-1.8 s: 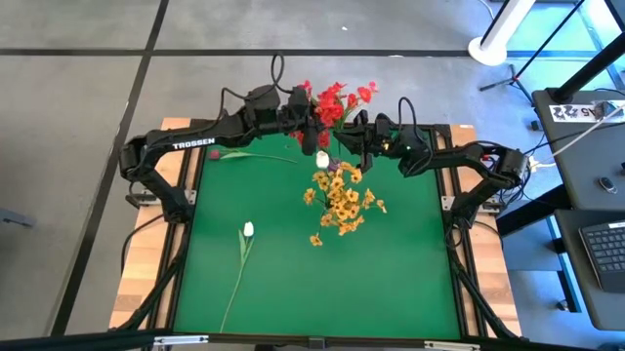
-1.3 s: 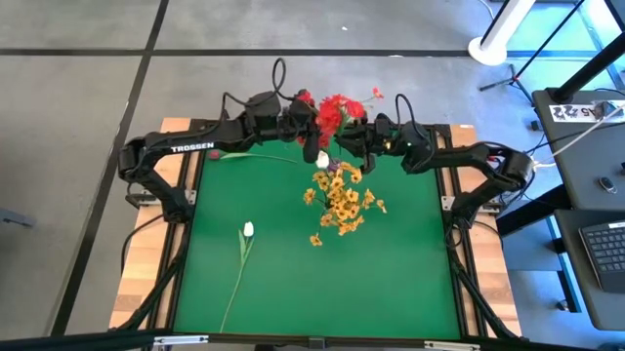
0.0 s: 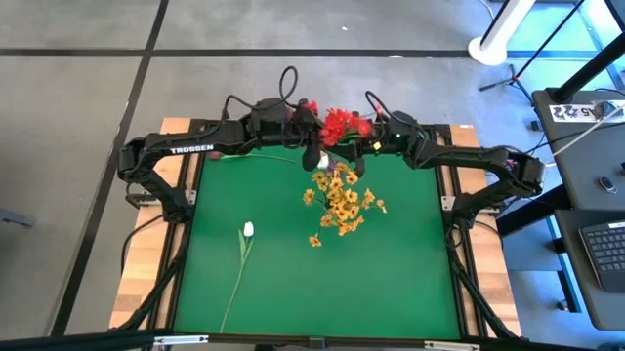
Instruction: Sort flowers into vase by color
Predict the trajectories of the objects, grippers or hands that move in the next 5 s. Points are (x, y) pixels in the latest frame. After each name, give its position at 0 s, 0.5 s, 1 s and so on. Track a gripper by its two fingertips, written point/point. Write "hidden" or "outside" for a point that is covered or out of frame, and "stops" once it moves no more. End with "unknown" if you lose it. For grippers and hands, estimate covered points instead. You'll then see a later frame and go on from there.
red flower bunch: (344, 128) (344, 128) (344, 128) (344, 127) (353, 120) (369, 113) (370, 114) (361, 119) (357, 119) (364, 117) (358, 126)
robot's left gripper: (339, 132)/(339, 132) (338, 132)/(338, 132) (338, 133)/(338, 133) (338, 133)/(338, 133) (328, 126)/(331, 135) (300, 117)/(304, 129) (291, 126)/(295, 136) (271, 127)/(275, 134) (271, 134)/(275, 140) stops
robot's right gripper: (325, 148)/(325, 141) (328, 150)/(327, 143) (329, 152)/(329, 145) (329, 147)/(329, 146) (335, 139)/(335, 138) (353, 127)/(354, 126) (355, 131)/(355, 130) (347, 137)/(347, 136) (343, 138)/(343, 137) (345, 136)/(346, 135) (341, 146)/(341, 145)

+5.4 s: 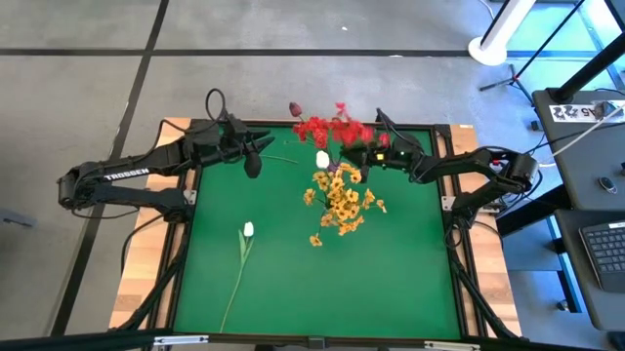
red flower bunch: (353, 134) (356, 144) (358, 145) (358, 148) (358, 149) (358, 149) (358, 149) (358, 149) (360, 154) (360, 160) (360, 163)
robot's left gripper: (270, 133)/(274, 139) (269, 137)/(273, 142) (268, 141)/(272, 147) (262, 156)/(266, 160) (262, 159)/(265, 163) (264, 163)/(268, 167) (248, 213)/(251, 218) (238, 242)/(242, 246) (237, 261)/(241, 265) (241, 263)/(246, 267) (255, 250)/(255, 250)
robot's right gripper: (340, 152)/(341, 148) (341, 161)/(345, 150) (364, 159)/(370, 147) (386, 153)/(392, 142) (386, 156)/(391, 145) (384, 161)/(389, 151) (384, 161)/(389, 150) (384, 161)/(390, 150) (383, 163)/(388, 153) stops

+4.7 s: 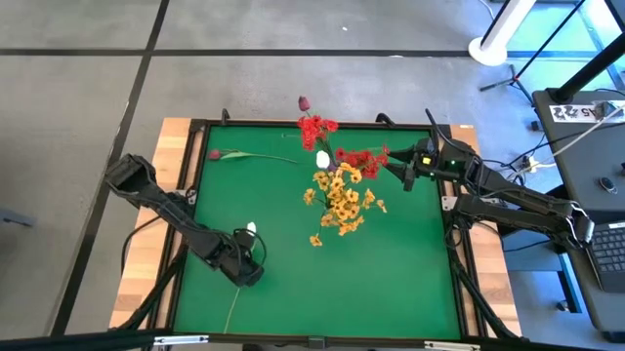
white tulip: (244, 263) (259, 256) (273, 249) (305, 230) (306, 209) (272, 197) (302, 188) (302, 195) (308, 194) (316, 193) (320, 199)
robot's left gripper: (242, 262)/(246, 265) (265, 235)/(265, 235) (276, 229)/(276, 229) (314, 250)/(314, 250) (315, 209)/(315, 209) (290, 206)/(290, 206) (312, 197)/(312, 197) (312, 200)/(312, 200) (320, 202)/(320, 202) (324, 201)/(324, 201) (324, 203)/(324, 206)

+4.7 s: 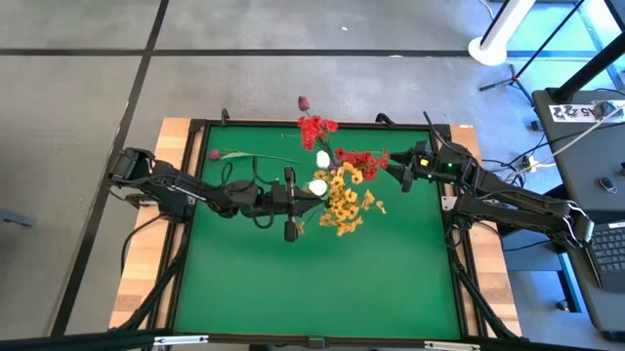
white tulip: (319, 193) (320, 202) (321, 212) stops
dark pink tulip: (244, 156) (244, 156) (244, 156) (244, 156) (244, 156) (244, 156) (244, 155) (244, 155) (245, 152) (244, 145) (241, 136)
robot's left gripper: (324, 201)/(324, 201) (324, 207)/(325, 216) (324, 209)/(327, 228) (311, 216)/(316, 236) (258, 168)/(269, 182) (253, 147)/(261, 158) (243, 147)/(248, 158) (234, 145)/(238, 156) (237, 151)/(238, 156) (232, 150)/(232, 150) (225, 138)/(225, 138)
robot's right gripper: (382, 166)/(386, 156) (382, 165)/(387, 156) (382, 165)/(387, 156) (381, 167)/(386, 158) (381, 168)/(385, 159) (381, 170)/(385, 160) (381, 170)/(385, 160) (381, 171)/(384, 161) (381, 169)/(385, 158) (384, 166)/(388, 154) (404, 147)/(407, 132)

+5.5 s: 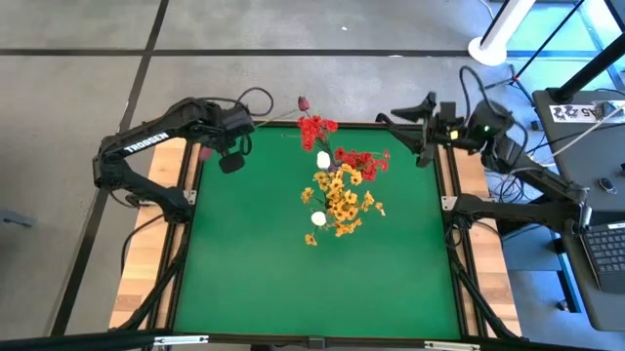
dark pink tulip: (239, 135) (249, 158) (259, 181) (265, 196) (266, 197) (267, 197) (267, 191) (276, 171) (340, 131) (385, 101) (395, 97)
robot's left gripper: (228, 141)/(228, 141) (243, 162)/(243, 162) (252, 192)/(252, 192) (258, 206)/(258, 206) (262, 203)/(262, 203) (262, 203)/(262, 203) (262, 198)/(264, 204) (252, 149)/(251, 160) (259, 153)/(257, 163) (265, 140)/(265, 145) (280, 148)/(280, 149)
robot's right gripper: (389, 130)/(392, 112) (346, 154)/(348, 129) (300, 178)/(300, 162) (290, 184)/(289, 170) (290, 183)/(289, 174) (291, 178)/(291, 178) (292, 176)/(292, 176) (300, 161)/(300, 161) (359, 137)/(359, 136) (390, 126)/(390, 126) (387, 123)/(387, 123)

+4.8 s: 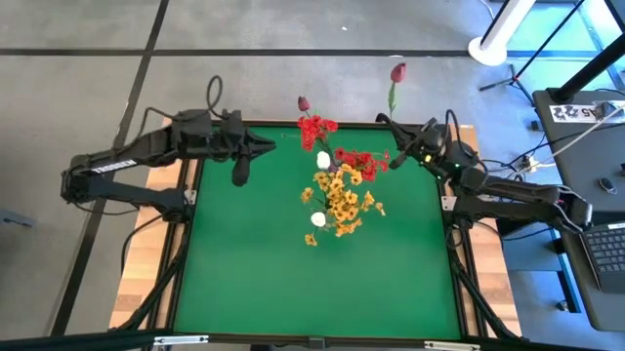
red flower bunch: (360, 164) (360, 164) (359, 164) (353, 162) (346, 159) (347, 158) (344, 159) (340, 157) (338, 158) (339, 163) (343, 166)
dark pink tulip: (394, 97) (392, 98) (372, 101) (347, 107) (334, 111) (334, 112) (331, 112) (325, 116) (320, 123) (320, 137) (313, 166)
red flower bunch: (317, 133) (317, 133) (317, 133) (317, 132) (314, 128) (314, 127) (314, 126) (313, 122) (313, 118) (313, 117) (309, 152)
dark pink tulip: (312, 124) (312, 124) (312, 124) (312, 123) (312, 120) (312, 119) (312, 119) (310, 117) (312, 115) (315, 115) (306, 156)
robot's left gripper: (274, 145)/(275, 147) (281, 149)/(281, 149) (283, 155)/(283, 155) stops
robot's right gripper: (389, 123)/(389, 123) (381, 127)/(381, 127) (364, 130)/(364, 130) (343, 134)/(343, 134) (334, 137)/(334, 137) (335, 137)/(335, 137) (332, 134)/(332, 134) (329, 141)/(329, 141) (326, 147)/(326, 147) (326, 155)/(326, 154) (327, 162)/(326, 153)

